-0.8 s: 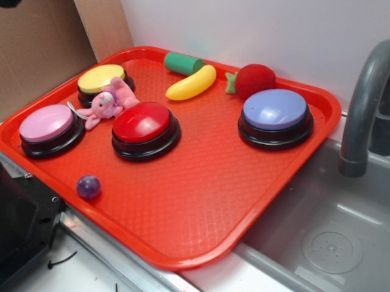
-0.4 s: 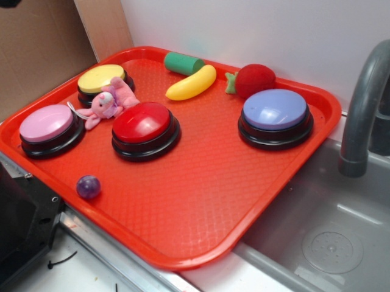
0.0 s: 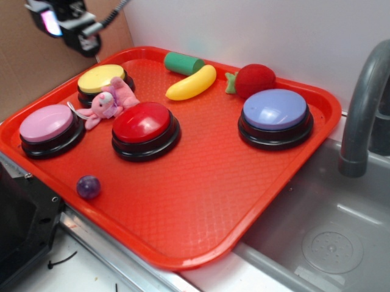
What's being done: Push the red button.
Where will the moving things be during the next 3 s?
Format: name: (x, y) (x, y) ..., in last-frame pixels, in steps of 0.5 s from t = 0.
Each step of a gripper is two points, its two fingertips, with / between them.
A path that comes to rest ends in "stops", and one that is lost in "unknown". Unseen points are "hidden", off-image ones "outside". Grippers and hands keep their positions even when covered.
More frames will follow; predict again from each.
robot's right gripper: (72, 38)/(98, 53) (131, 88)/(150, 109) (137, 104)/(155, 126) (122, 81)/(143, 105) (109, 62)/(132, 83) (103, 47)/(127, 67) (101, 40)/(127, 58)

